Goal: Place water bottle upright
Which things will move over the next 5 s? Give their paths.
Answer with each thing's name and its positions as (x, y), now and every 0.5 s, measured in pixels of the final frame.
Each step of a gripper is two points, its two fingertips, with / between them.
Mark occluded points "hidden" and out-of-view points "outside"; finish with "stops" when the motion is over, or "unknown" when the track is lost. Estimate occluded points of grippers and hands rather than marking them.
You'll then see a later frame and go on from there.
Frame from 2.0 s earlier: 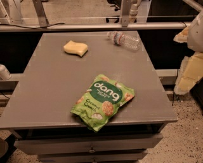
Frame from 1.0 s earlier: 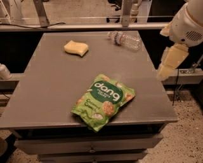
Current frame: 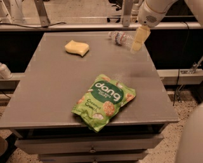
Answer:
robot gripper with yellow fingers: (134, 52)/(136, 22) (129, 46)/(132, 19) (126, 42)/(130, 15) (121, 42)/(126, 17) (117, 43)/(123, 19) (115, 44)/(121, 22) (118, 47)/(124, 27) (115, 48)/(121, 28) (110, 48)/(116, 29) (111, 48)/(116, 33) (114, 46)/(117, 37)

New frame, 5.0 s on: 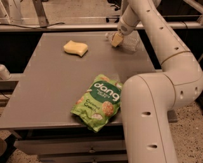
clear plastic water bottle: (123, 41) (125, 37) (129, 31) (131, 29) (132, 31) (133, 30) (133, 27) (133, 29) (133, 33) (133, 34) (132, 31)
robot gripper with yellow fingers: (114, 46)/(117, 37) (116, 41)/(119, 32) (119, 32)/(123, 25) (121, 29)/(125, 22) (122, 29)/(127, 22) (123, 28)/(128, 21) (125, 24)/(130, 18) (126, 27)/(131, 20) (126, 31)/(132, 24) (126, 32)/(131, 25) (125, 30)/(131, 23)

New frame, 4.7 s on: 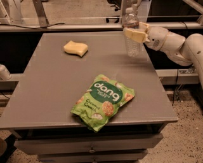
clear plastic water bottle: (132, 33) (132, 30) (132, 32) (133, 36) (133, 41) (134, 42) (134, 44) stops
robot gripper with yellow fingers: (125, 31)/(130, 24) (125, 29)/(131, 22) (126, 31)/(133, 24) (127, 35)/(134, 28) (128, 39)/(134, 32) (128, 41)/(135, 34) (128, 43)/(135, 35) (129, 52)/(137, 33) (136, 54)/(141, 26) (145, 50)/(146, 20) (154, 47)/(152, 13)

